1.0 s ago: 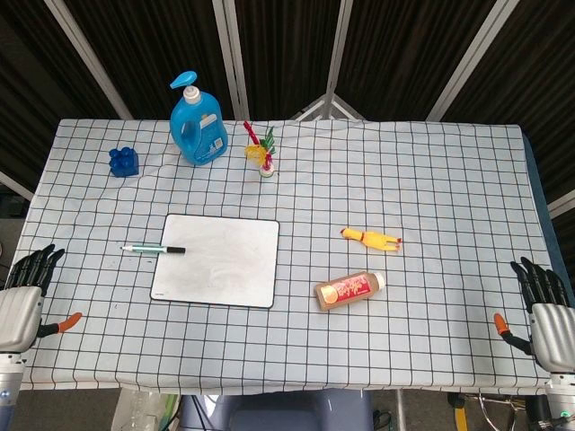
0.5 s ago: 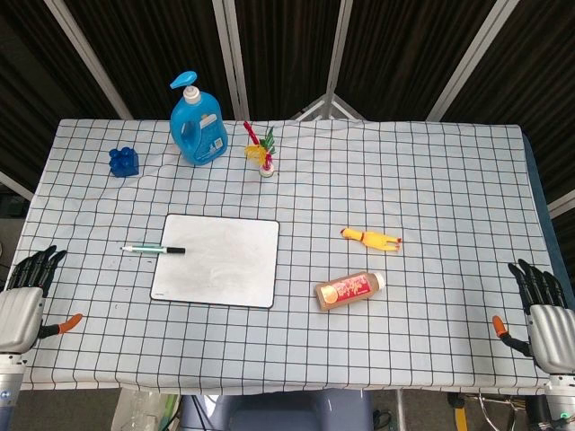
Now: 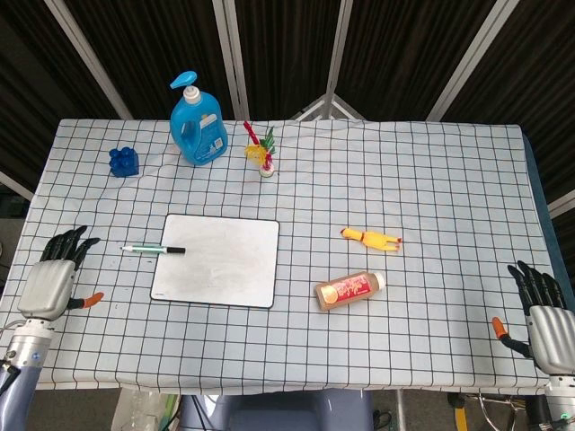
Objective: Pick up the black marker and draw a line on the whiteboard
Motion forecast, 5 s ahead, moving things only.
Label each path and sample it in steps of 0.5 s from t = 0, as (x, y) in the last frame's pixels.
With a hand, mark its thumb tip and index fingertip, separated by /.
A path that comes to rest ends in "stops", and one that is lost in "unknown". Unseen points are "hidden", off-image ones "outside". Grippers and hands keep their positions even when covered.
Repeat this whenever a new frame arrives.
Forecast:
marker with black cap: (154, 250) (154, 250) (154, 250) (154, 250) (160, 246) (176, 237) (217, 235) (248, 250) stops
left robot hand: (102, 295)/(99, 240) (131, 261)/(134, 238) (150, 257)/(153, 238) (157, 255)/(160, 242) (164, 250)/(165, 241) (181, 241)/(180, 233) (219, 240)/(217, 232) (249, 254)/(248, 246) stops

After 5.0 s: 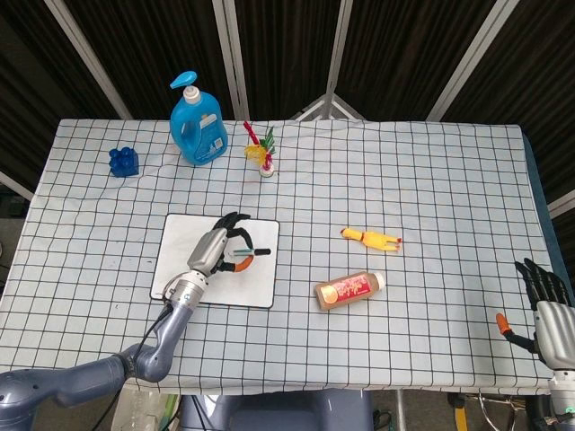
marker with black cap: (250, 252) (233, 240) (232, 240) (241, 255) (247, 256) (248, 254) (242, 256) (228, 263) (204, 260) (172, 260) (149, 256)
left robot hand: (252, 257)/(251, 249) (235, 245)/(234, 237) (234, 244)/(233, 236) (243, 259)/(242, 250) (249, 261)/(247, 253) (252, 257)/(250, 249) (245, 260)/(243, 252) (230, 268)/(228, 259) (207, 265)/(204, 256) (174, 265)/(173, 256) (150, 261)/(151, 252)

